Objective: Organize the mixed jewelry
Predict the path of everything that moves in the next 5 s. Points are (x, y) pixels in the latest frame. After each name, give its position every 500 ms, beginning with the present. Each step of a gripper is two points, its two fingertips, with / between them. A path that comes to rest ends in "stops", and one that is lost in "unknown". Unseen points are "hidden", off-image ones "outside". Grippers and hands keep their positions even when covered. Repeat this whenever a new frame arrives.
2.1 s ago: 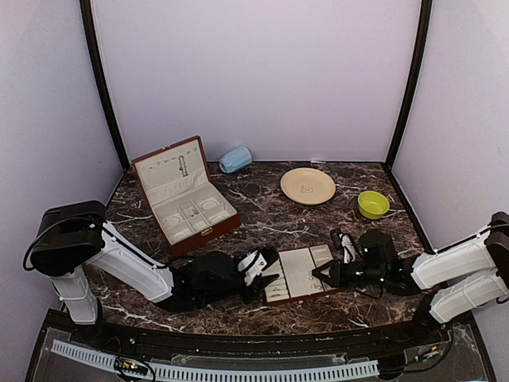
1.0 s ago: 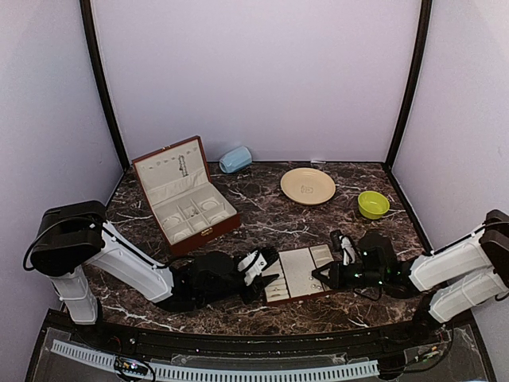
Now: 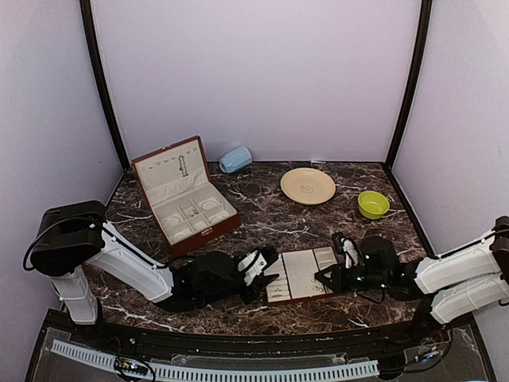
robot's left gripper: (270, 264)/(278, 275) (270, 264)/(277, 275) (269, 265)/(276, 276) (269, 265)/(276, 276) (269, 264)/(276, 275) (269, 264)/(276, 275) (269, 263)/(276, 274) (248, 223)/(265, 235) (210, 212)/(230, 215) (208, 214)/(227, 215) (207, 214)/(225, 215)
robot's right gripper: (316, 276)/(318, 275) (315, 277)/(321, 275) (314, 270)/(322, 269) (316, 270)/(318, 270) (316, 273)/(317, 273) (316, 275)/(318, 275) (316, 275)/(318, 274) (321, 245)/(331, 246) (331, 262)/(344, 263) (336, 263)/(343, 264) (339, 262)/(341, 262)

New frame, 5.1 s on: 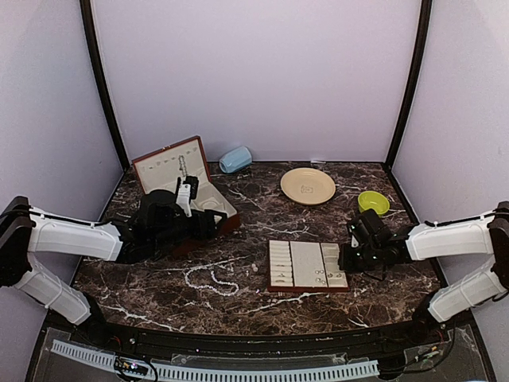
cream-lined jewelry tray: (308, 266) (312, 259) (309, 255) stops
small stud earring: (254, 266) (254, 266) (254, 266) (254, 266) (254, 266) (254, 266) hidden hidden hidden (256, 252) (278, 246)
robot's left gripper: (206, 214)/(225, 215) (204, 216)/(223, 217) (200, 215)/(219, 216) (198, 213)/(217, 214) (196, 212)/(215, 213) (196, 213)/(214, 214) (192, 215)/(211, 215) (192, 215)/(210, 215) (191, 217)/(209, 217) (191, 216)/(209, 216) (215, 227)/(232, 232)
robot's right gripper: (340, 261)/(342, 261) (347, 256)/(348, 256) (341, 251)/(346, 252) (337, 237)/(353, 241) (305, 246)/(318, 243) (255, 259)/(266, 255) (247, 262)/(255, 259) (251, 265)/(257, 262) (252, 263)/(254, 263) (255, 255)/(256, 255) (278, 245)/(279, 245)

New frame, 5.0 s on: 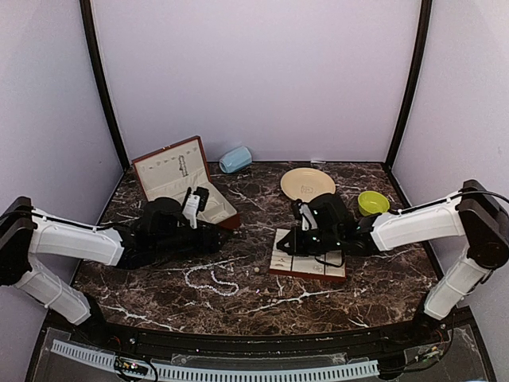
small stud earring: (277, 246) (300, 249) (302, 254) (303, 248) (304, 241) (300, 239) (295, 238) (295, 240) (295, 242) (295, 243) (293, 245)
robot's left gripper: (215, 227)/(232, 232) (252, 241)/(268, 249) (261, 246)/(276, 254) (263, 247)/(278, 256) (273, 240)/(282, 244) (287, 237)/(289, 241) (291, 245)/(292, 248) (293, 245)/(294, 246) (293, 245)/(293, 245) (293, 244)/(293, 244) (289, 242)/(289, 242)
robot's right gripper: (278, 245)/(279, 245) (302, 248)/(302, 248) (304, 253)/(304, 253) (305, 256)/(305, 256) (307, 242)/(307, 242) (301, 234)/(301, 234) (298, 238)/(298, 238) (297, 241)/(297, 241) (296, 241)/(296, 241) (297, 236)/(297, 238) (319, 217)/(325, 222)

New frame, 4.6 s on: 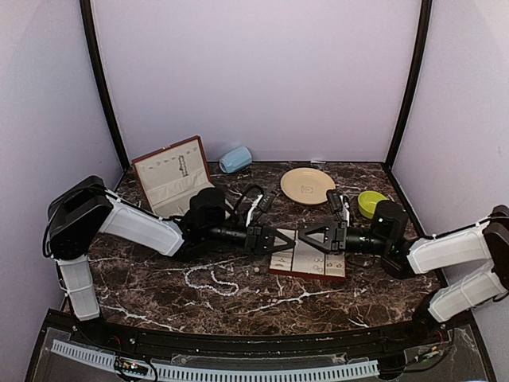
small stud earring: (295, 244) (292, 245) (290, 246) (289, 247) (288, 249) (288, 250) (292, 254) (297, 260) (299, 266) (297, 269) (297, 270)
robot's left gripper: (293, 244)/(293, 244) (288, 243)/(288, 244) (288, 247)/(288, 247) (286, 248)/(287, 248) (286, 249)/(286, 249) (284, 252)/(284, 252) (290, 253)/(291, 253) (295, 262)/(296, 262) (295, 266)/(296, 266) (295, 269)/(295, 269) (294, 271)/(295, 271)
robot's right gripper: (299, 234)/(300, 236) (325, 217)/(333, 222) (344, 250)/(355, 253) (343, 252)/(348, 252) (335, 252)/(338, 252) (330, 241)/(345, 241) (314, 245)/(327, 246) (304, 251)/(311, 253) (302, 257)/(307, 258) (301, 260)/(307, 261) (298, 263)/(303, 264)

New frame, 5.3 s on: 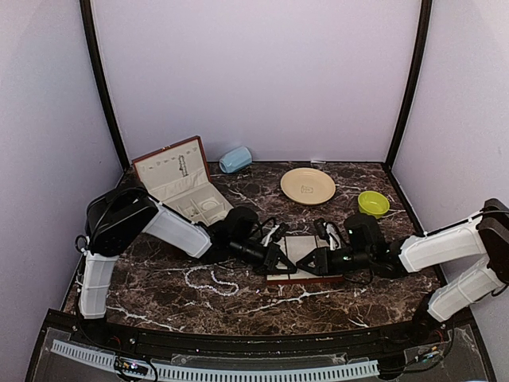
robot's left gripper: (295, 271)/(295, 271) (296, 271)/(297, 271) (295, 273)/(295, 273) (295, 273)/(295, 273) (294, 272)/(294, 272) (291, 271)/(292, 270) (288, 268)/(288, 267) (289, 267)/(290, 267) (292, 266)/(293, 266) (289, 263)/(296, 265) (264, 255)/(272, 257)
robot's right gripper: (297, 265)/(302, 266) (297, 265)/(302, 265) (298, 260)/(303, 260) (299, 258)/(304, 258) (299, 256)/(304, 257) (299, 256)/(304, 257) (299, 256)/(305, 257) (297, 256)/(302, 257) (300, 254)/(305, 255) (303, 254)/(308, 254) (293, 260)/(299, 259)

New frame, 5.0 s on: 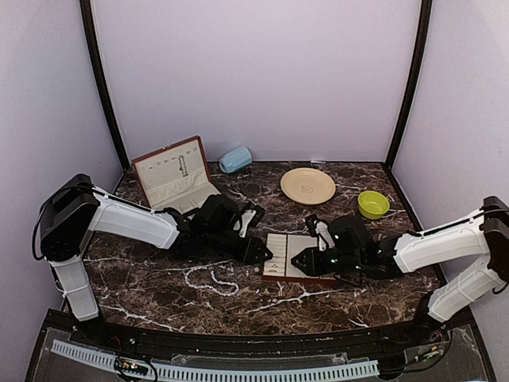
robot's left gripper: (263, 254)/(271, 256) (263, 249)/(270, 250) (262, 249)/(270, 250) (264, 248)/(271, 249) (271, 244)/(276, 251) (285, 246)/(287, 259) (290, 253)/(291, 263) (294, 252)/(295, 262) (294, 252)/(295, 264) (293, 253)/(294, 264) (293, 258)/(293, 263)
robot's right gripper: (292, 261)/(298, 260) (292, 265)/(298, 263) (291, 264)/(296, 262) (298, 259)/(302, 258) (304, 248)/(306, 248) (297, 254)/(298, 254) (296, 255)/(296, 256) stops

